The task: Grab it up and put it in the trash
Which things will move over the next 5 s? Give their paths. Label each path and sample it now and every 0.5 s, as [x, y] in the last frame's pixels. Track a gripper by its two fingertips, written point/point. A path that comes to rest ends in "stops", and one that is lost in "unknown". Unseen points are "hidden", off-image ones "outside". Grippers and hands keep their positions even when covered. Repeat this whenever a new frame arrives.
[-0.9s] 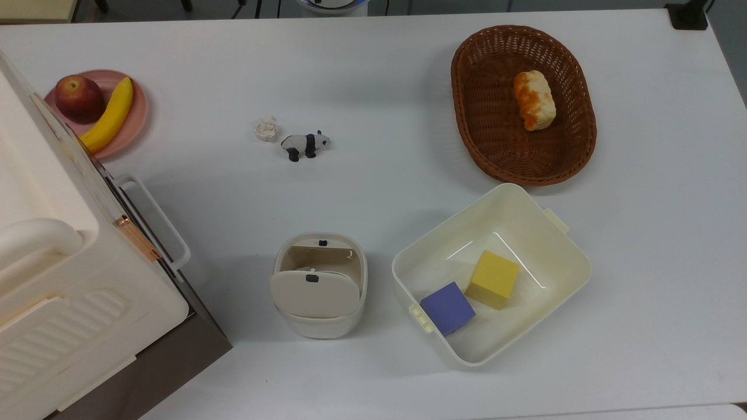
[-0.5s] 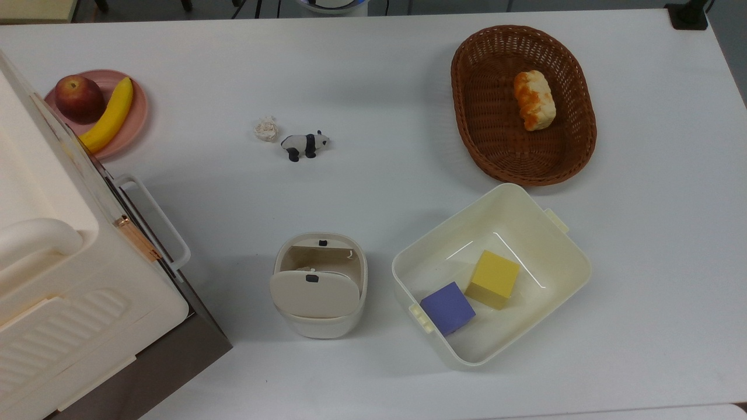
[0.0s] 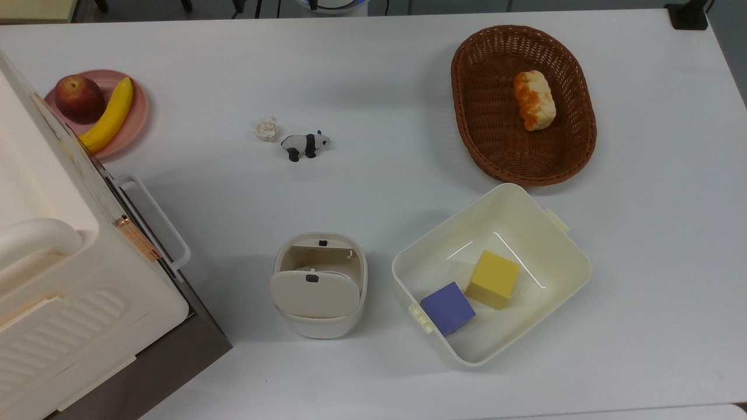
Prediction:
crumpled white paper ball: [266, 129] [266, 129] [266, 129] [266, 129] [266, 129] [266, 129] hidden hidden [261, 140] [263, 165] [290, 212]
gripper: [242, 9]/[310, 6] [257, 37]/[317, 35] [228, 74]/[271, 42] [242, 121]/[269, 82] [257, 138]/[283, 100] [258, 139]/[282, 102] [254, 143]/[278, 106] [262, 135]/[268, 126] [252, 146]/[257, 140] [248, 159]/[257, 155] [285, 208]/[295, 207]

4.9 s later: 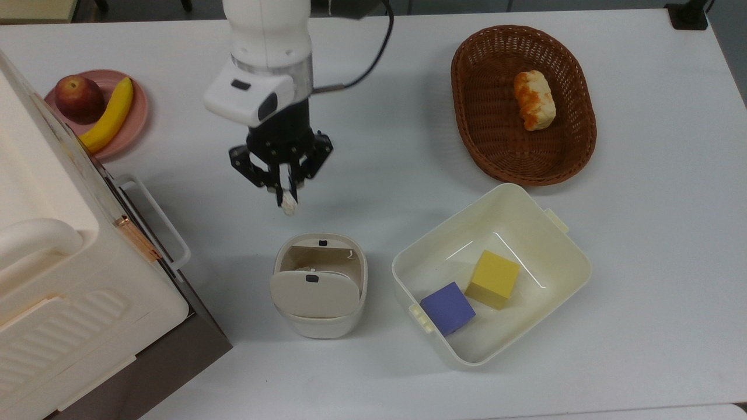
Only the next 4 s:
crumpled white paper ball: [288, 203] [298, 252] [312, 259] [320, 270] stops
gripper: [280, 200]/[290, 198] [293, 251]/[304, 250] [302, 262]/[323, 260] [282, 257]/[346, 250] [277, 219]/[340, 212] [258, 96]/[324, 97] [247, 56]/[313, 63] [253, 26]/[320, 34] [257, 19]/[323, 23]

